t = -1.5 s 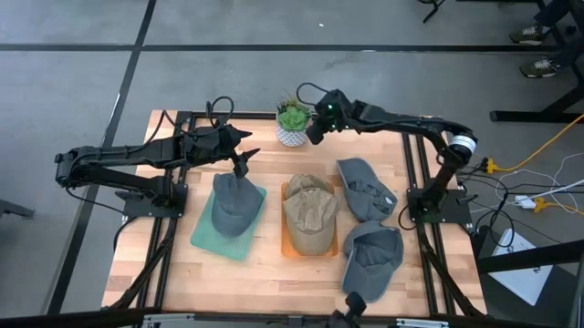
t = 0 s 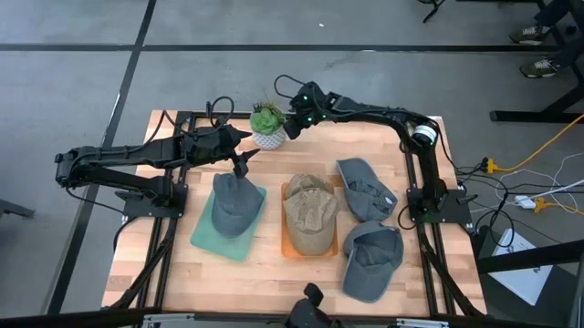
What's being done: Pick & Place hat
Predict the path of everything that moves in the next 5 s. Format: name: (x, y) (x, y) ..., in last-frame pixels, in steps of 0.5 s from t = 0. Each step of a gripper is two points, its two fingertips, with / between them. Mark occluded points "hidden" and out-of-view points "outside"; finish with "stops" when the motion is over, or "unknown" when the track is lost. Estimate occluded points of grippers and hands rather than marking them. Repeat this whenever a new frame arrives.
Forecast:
tan cap: (310, 213) (310, 213) (310, 213) (310, 213) (310, 213) (310, 213) (310, 209) (308, 188) (309, 169) (310, 153) (311, 151)
orange tray: (309, 220) (309, 220) (309, 220) (309, 220) (309, 220) (309, 220) (308, 216) (305, 196) (308, 176) (311, 160) (313, 157)
robot's left gripper: (252, 135)/(259, 149) (252, 135)/(259, 149) (252, 135)/(259, 149) (252, 135)/(259, 150) (255, 141)/(261, 155) (258, 157)/(262, 171) (259, 162)/(262, 176) stops
robot's right gripper: (286, 126)/(286, 126) (295, 137)/(295, 137) (290, 174)/(290, 173) (302, 232)/(302, 232) (313, 262)/(313, 262) (317, 276)/(317, 276) (314, 258)/(314, 258) (307, 228)/(307, 228) (310, 203)/(310, 203) (328, 182)/(328, 182) (343, 173)/(343, 173)

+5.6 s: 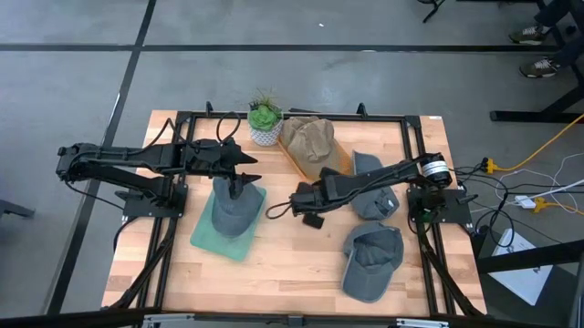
tan cap: (312, 149) (313, 143) (314, 138) (315, 132) stops
orange tray: (316, 154) (318, 149) (320, 144) (321, 138) stops
green tray: (229, 219) (229, 219) (229, 219) (229, 219) (229, 219) (229, 219) (230, 219) (258, 222) (287, 224) (295, 225) (295, 225)
grey cap: (235, 204) (235, 204) (235, 204) (235, 204) (235, 204) (235, 204) (237, 204) (262, 207) (289, 209) (297, 210) (298, 210)
robot's left gripper: (258, 162)/(261, 176) (256, 163)/(260, 178) (256, 161)/(259, 176) (253, 153)/(259, 168) (243, 159)/(247, 174) (211, 181)/(214, 196) (197, 186)/(200, 201) (229, 197)/(230, 211) (267, 195)/(269, 209) (269, 180)/(273, 194) (274, 167)/(278, 182)
robot's right gripper: (318, 195)/(318, 195) (298, 194)/(298, 193) (318, 180)/(318, 180) (334, 158)/(334, 158) (329, 175)/(329, 175) (325, 196)/(325, 196) (330, 202)/(330, 202) (331, 201)/(331, 201) (329, 201)/(329, 200) (320, 198)/(320, 196) (316, 221)/(317, 214)

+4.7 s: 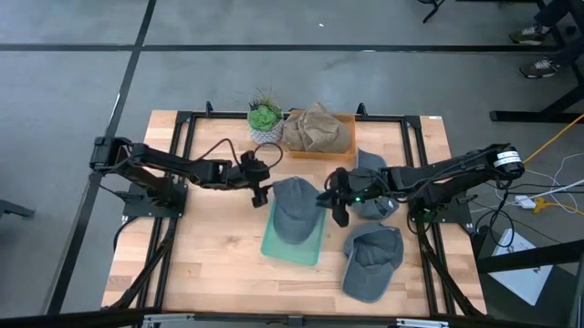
grey cap: (372, 260) (372, 260) (372, 260) (372, 260) (372, 259) (365, 252) (356, 223) (344, 206) (331, 197) (318, 188) (306, 190)
robot's left gripper: (269, 171)/(273, 185) (274, 167)/(278, 182) (276, 172)/(278, 187) (276, 172)/(278, 187) (276, 173)/(277, 188) (275, 173)/(277, 188) (276, 172)/(278, 187) (276, 163)/(278, 180) (284, 169)/(284, 188) (288, 174)/(288, 194) (293, 175)/(292, 194)
robot's right gripper: (316, 203)/(317, 198) (319, 236)/(319, 230) (346, 258)/(353, 254) (345, 267)/(355, 265) (342, 266)/(353, 265) (353, 267)/(354, 267) (364, 240)/(365, 239) (365, 222)/(365, 221) (355, 212)/(355, 211) (349, 213)/(349, 212) (338, 214)/(338, 213)

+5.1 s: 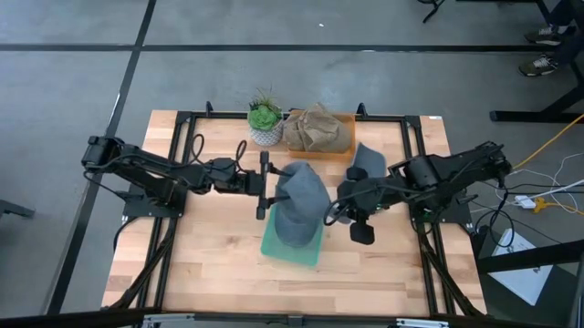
grey cap: (304, 190) (302, 196) (300, 198) (298, 202) (293, 208) (289, 214) (290, 214) (294, 212) stops
robot's left gripper: (295, 177)/(294, 196) (297, 192)/(295, 200) (286, 212)/(286, 213) (287, 203)/(286, 204) (289, 202)/(289, 202) (285, 214)/(284, 215) (289, 220)/(289, 221) (291, 215)/(290, 216) (282, 220)/(281, 221) (284, 211)/(283, 212) (291, 215)/(290, 216)
robot's right gripper: (336, 214)/(336, 213) (335, 215)/(335, 213) (341, 216)/(341, 215) (327, 207)/(327, 198) (353, 182)/(356, 170) (363, 173)/(367, 162) stops

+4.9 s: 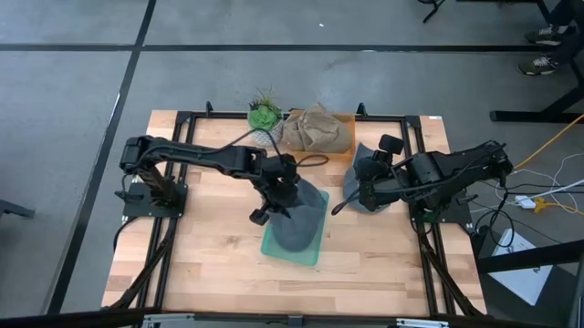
robot's left gripper: (289, 215)/(288, 216) (301, 198)/(300, 200) (302, 201)/(298, 208) (306, 171)/(302, 185) (291, 187)/(288, 197) (296, 191)/(295, 193) (296, 187)/(295, 191) (284, 184)/(281, 195) (279, 187)/(277, 198) (275, 191)/(273, 203) (278, 194)/(276, 205)
robot's right gripper: (363, 169)/(366, 159) (362, 169)/(366, 159) (363, 169)/(367, 159) (363, 169)/(367, 159) (368, 172)/(372, 161) (370, 178)/(374, 169) (360, 194)/(364, 185) (358, 198)/(364, 191) (358, 205)/(363, 198) (359, 210)/(363, 202) (358, 210)/(361, 202)

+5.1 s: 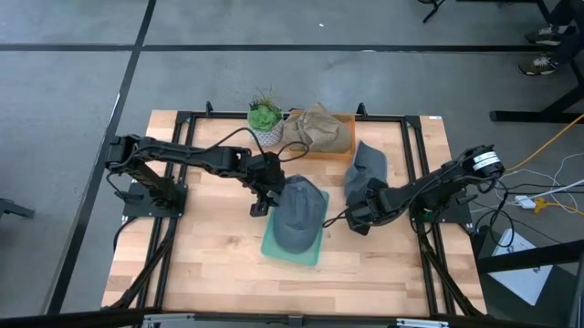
grey cap: (367, 178) (367, 179) (354, 188) (348, 195) (342, 203) (336, 217) (336, 218) (337, 219) (335, 212) (334, 176) (328, 141)
robot's left gripper: (280, 194)/(278, 205) (286, 193)/(283, 204) (289, 184)/(285, 197) (306, 189)/(300, 203) (319, 194)/(313, 206) (330, 195)/(325, 206) (330, 204)/(325, 215) (327, 210)/(327, 211) (324, 196)/(324, 197) (325, 161)/(325, 162) (321, 130)/(321, 132)
robot's right gripper: (358, 209)/(362, 201) (359, 206)/(359, 205) (352, 213)/(352, 212) (348, 206)/(348, 206) (337, 203)/(337, 202) (334, 208)/(334, 207) (333, 208)/(332, 208) (333, 209)/(332, 208) (346, 227)/(344, 220) (356, 196)/(358, 189) (349, 181)/(352, 175)

